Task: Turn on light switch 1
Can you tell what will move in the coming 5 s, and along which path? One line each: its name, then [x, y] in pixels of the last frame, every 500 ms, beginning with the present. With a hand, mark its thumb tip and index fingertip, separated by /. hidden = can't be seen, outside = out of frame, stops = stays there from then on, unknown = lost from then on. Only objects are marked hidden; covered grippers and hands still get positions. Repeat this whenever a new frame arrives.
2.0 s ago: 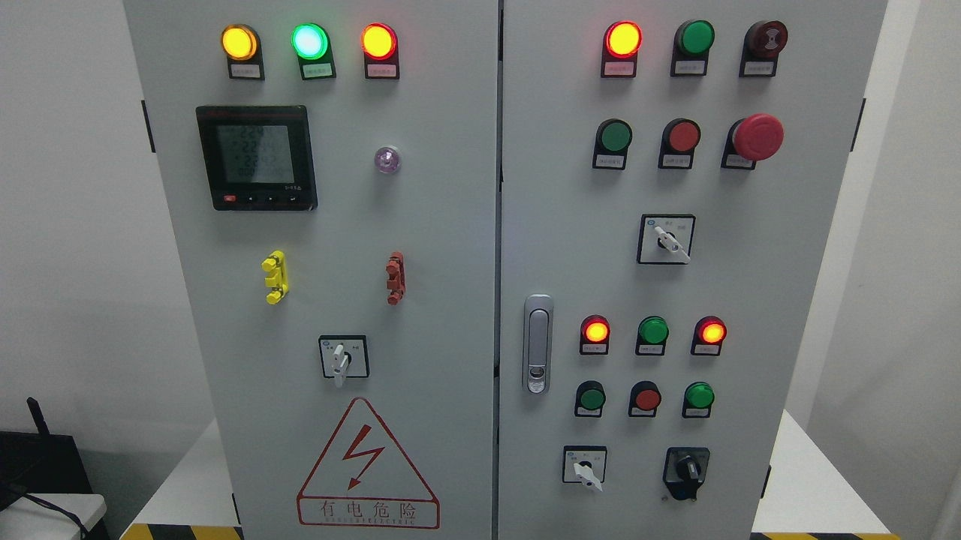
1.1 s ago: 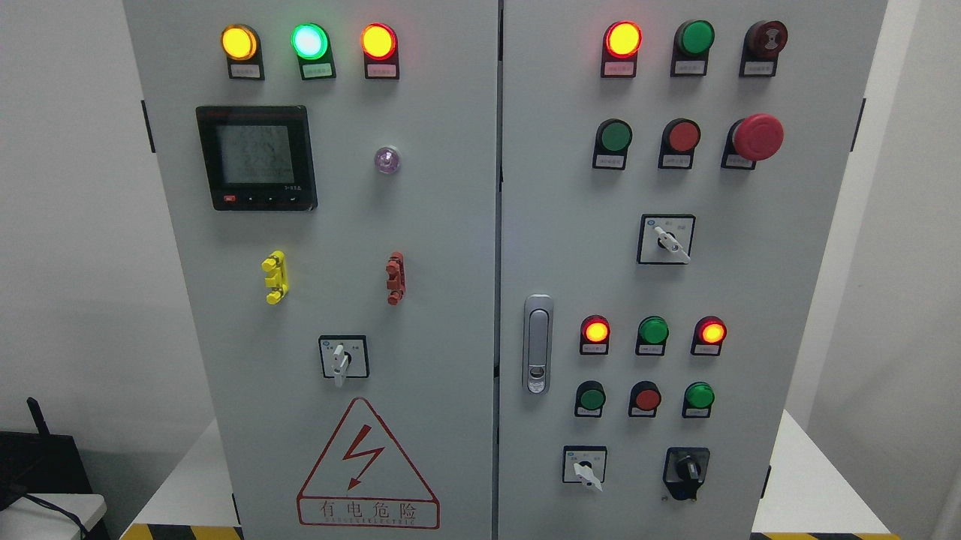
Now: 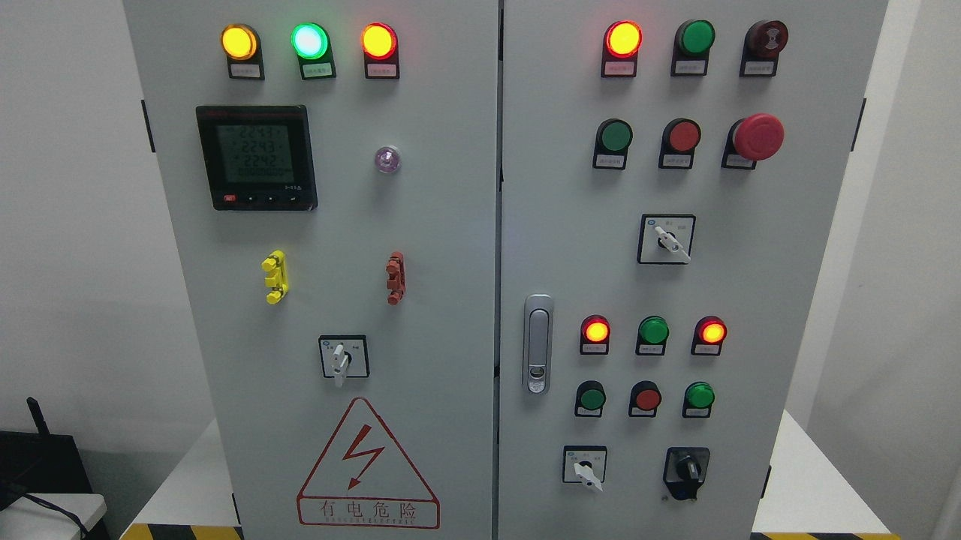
dark grey robot hand: outside outside outside outside [116, 511]/[147, 495] [191, 456]/[215, 444] [240, 436]/[245, 431] [290, 415]/[276, 418] [315, 403]/[293, 408] [321, 391]/[305, 397] [331, 384]/[313, 393]

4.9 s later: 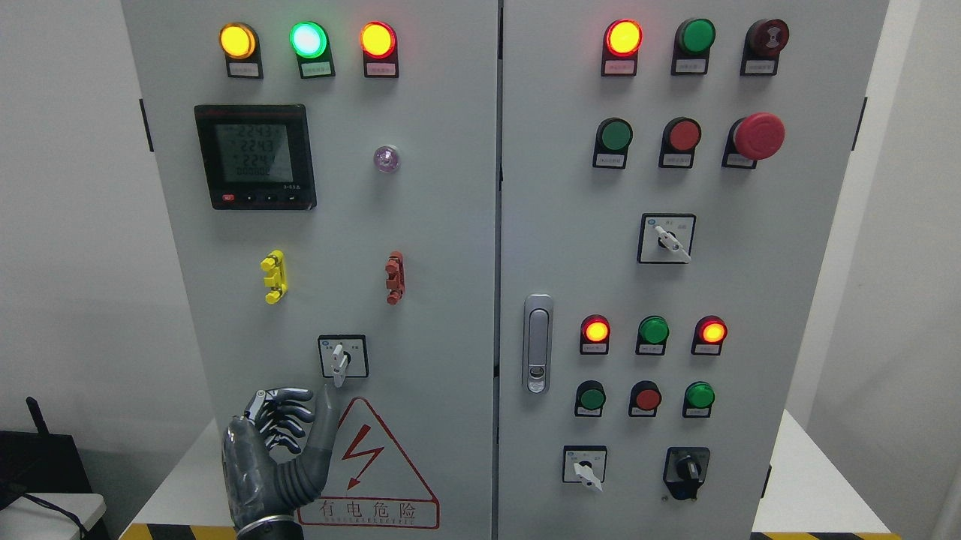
dark grey robot hand: [329, 386]/[311, 395] [339, 376]/[320, 387] [348, 374]/[329, 384] [343, 369]/[327, 379] [340, 363]/[326, 376] [343, 358]/[329, 374] stops

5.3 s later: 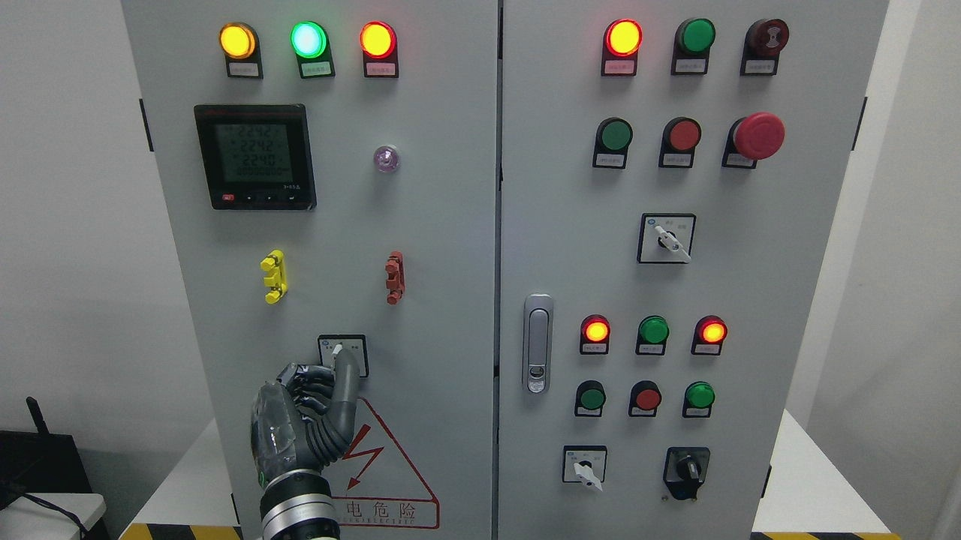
dark grey robot hand: [347, 353]/[335, 372] [346, 352]/[335, 372] [343, 350]/[334, 371] [341, 349]/[334, 370] [344, 350]/[336, 370] [345, 351]/[338, 370] [344, 352]/[337, 370] [335, 352]/[332, 369] [327, 351]/[326, 368] stops

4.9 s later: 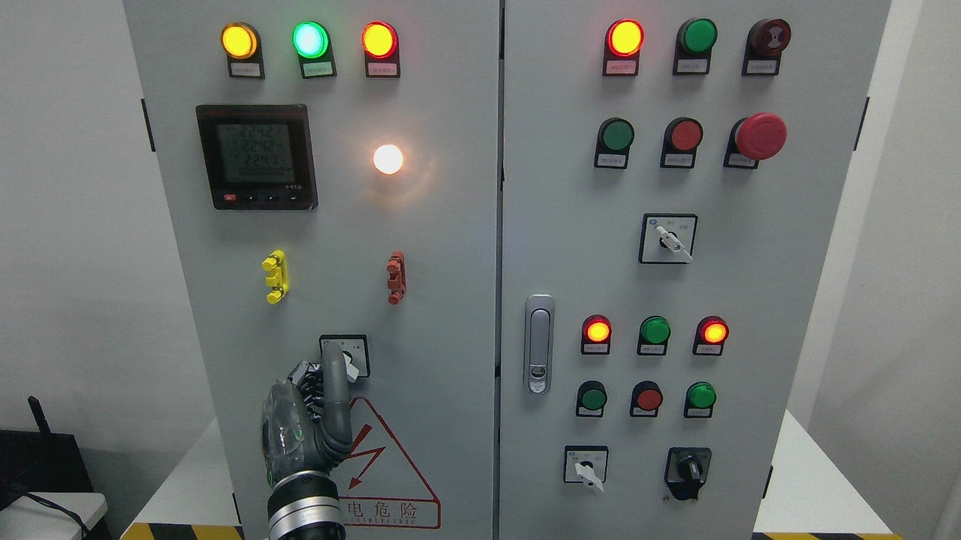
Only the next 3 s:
dark grey robot hand: [332, 343]/[323, 368] [323, 356]/[312, 376] [310, 391]/[314, 401] [299, 423]/[329, 426] outside outside outside

